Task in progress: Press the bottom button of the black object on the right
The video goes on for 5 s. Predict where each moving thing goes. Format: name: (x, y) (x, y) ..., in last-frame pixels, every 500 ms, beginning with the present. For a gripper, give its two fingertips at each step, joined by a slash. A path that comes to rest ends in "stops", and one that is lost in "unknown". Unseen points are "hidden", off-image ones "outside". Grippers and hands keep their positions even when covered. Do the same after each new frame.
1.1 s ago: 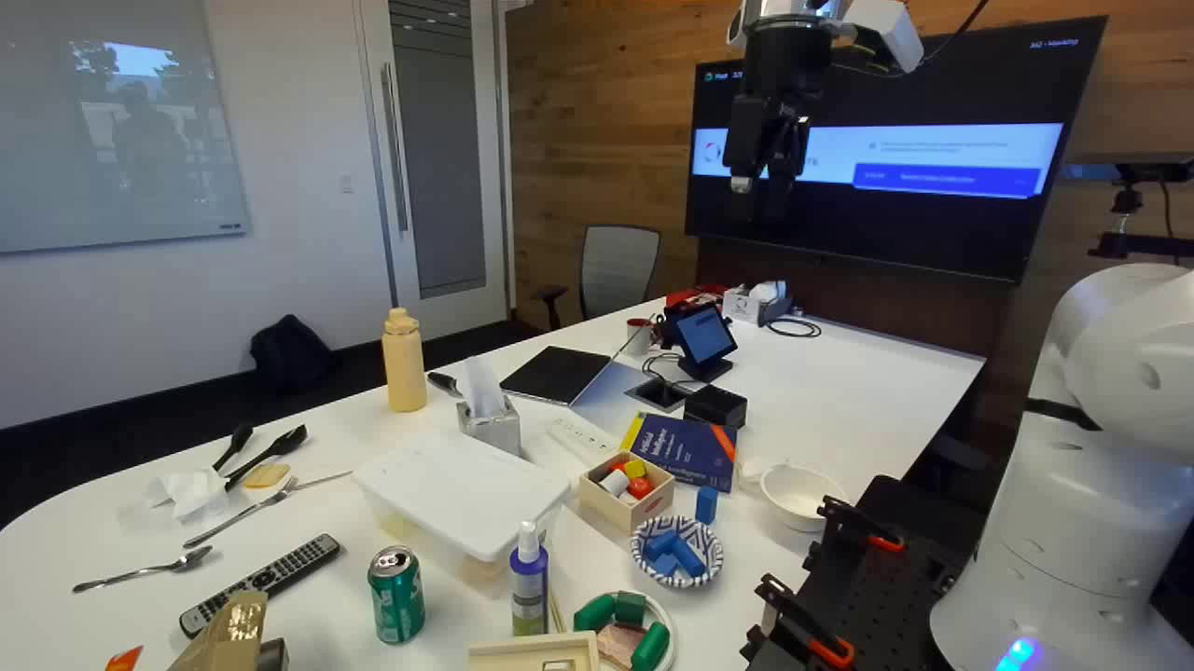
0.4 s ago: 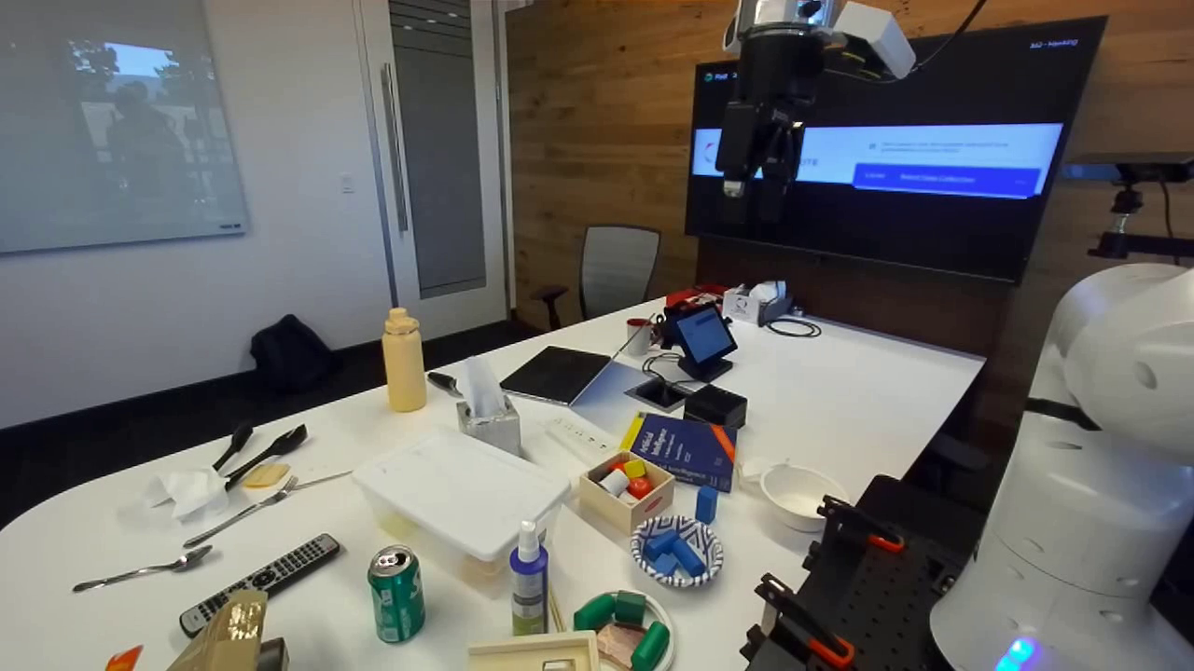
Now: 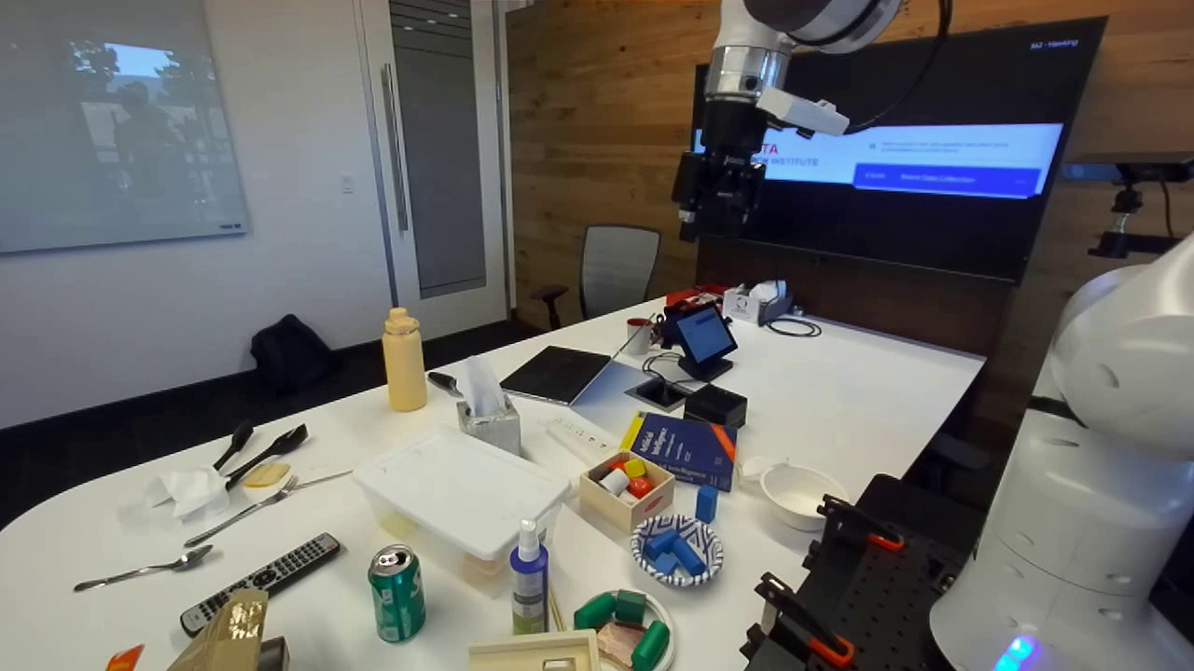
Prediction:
gripper: (725, 241)/(686, 241) (730, 264)/(690, 259) (726, 300)/(687, 293) (730, 349)/(694, 343) (712, 377)/(695, 374) (707, 389)/(706, 389) (708, 400)/(708, 400) stops

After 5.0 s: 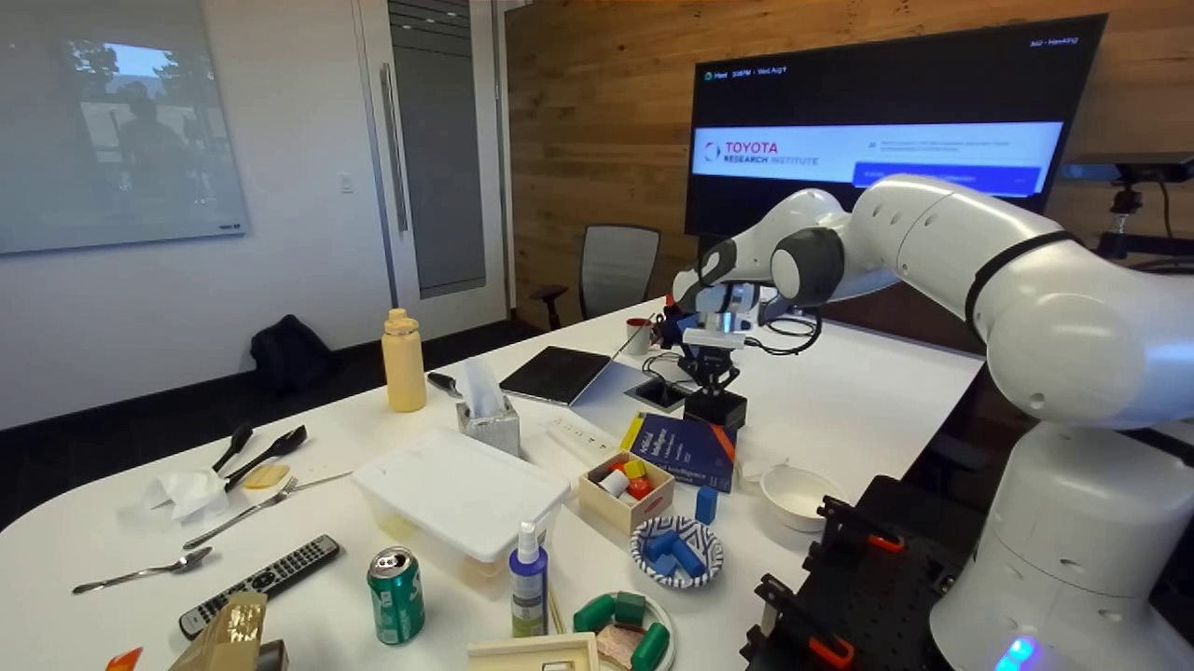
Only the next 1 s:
gripper: (711, 403)/(710, 403) (703, 360)/(696, 359) (699, 328)/(670, 322)

